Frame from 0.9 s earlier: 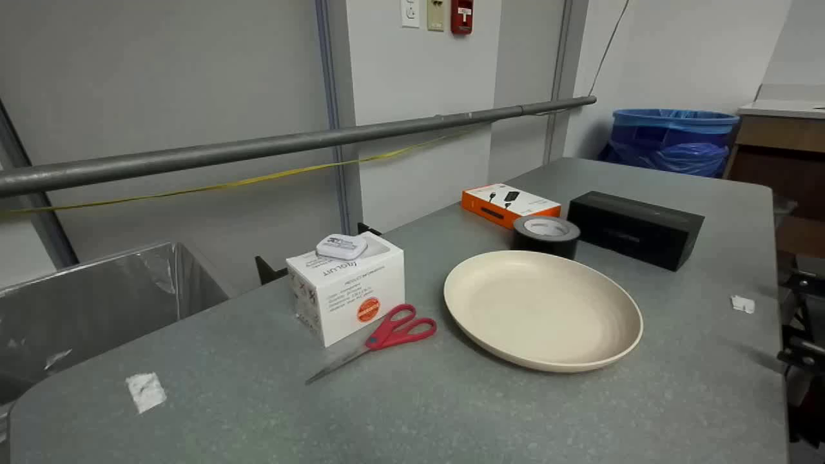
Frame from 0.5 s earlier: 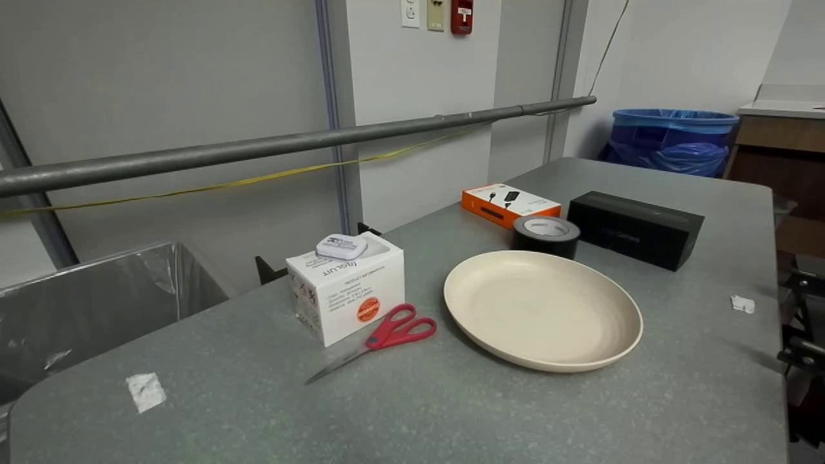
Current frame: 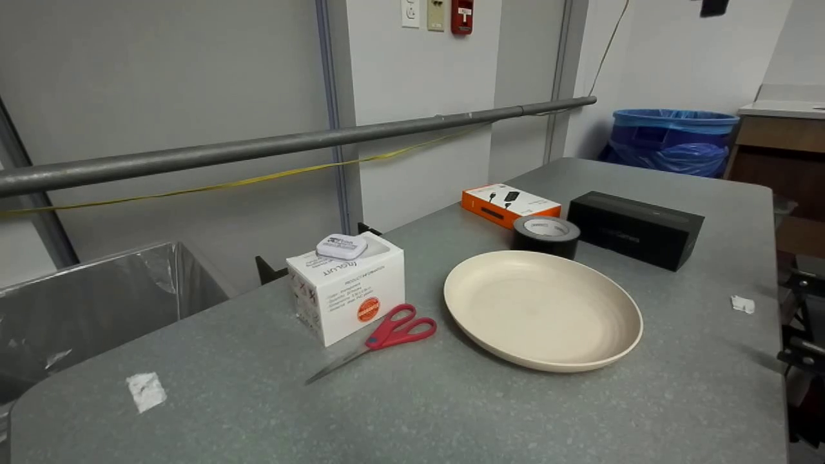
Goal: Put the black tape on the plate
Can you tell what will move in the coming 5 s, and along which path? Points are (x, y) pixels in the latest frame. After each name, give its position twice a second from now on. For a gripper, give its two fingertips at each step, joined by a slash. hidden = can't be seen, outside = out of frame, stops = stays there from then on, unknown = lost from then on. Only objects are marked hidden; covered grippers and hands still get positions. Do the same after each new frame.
black tape roll: (545, 238) (545, 238) (545, 238) (545, 238) (545, 238) (545, 238) (545, 238) (544, 237) (543, 232) (553, 211) (540, 238)
gripper: (715, 10)/outside (659, 87)/(638, 86) (638, 102)/(613, 101) (569, 163)/(535, 168) (557, 182)/(520, 188) (557, 195)/(520, 201) (546, 220)/(507, 230) (534, 237)/(510, 244) (525, 236)/(514, 239) (534, 213)/(523, 217) (530, 229)/(522, 236)

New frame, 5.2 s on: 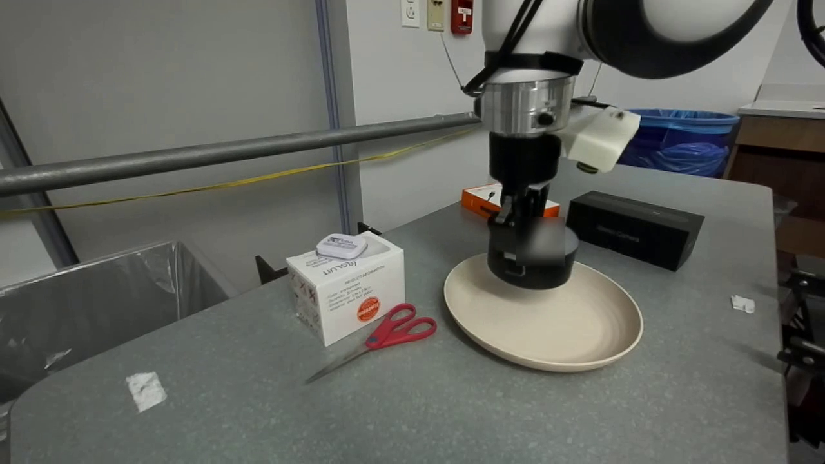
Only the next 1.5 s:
black tape roll: (532, 255) (520, 284) stops
gripper: (521, 258)/(514, 267) (511, 292)/(507, 303) (510, 284)/(501, 313) (512, 270)/(500, 308)

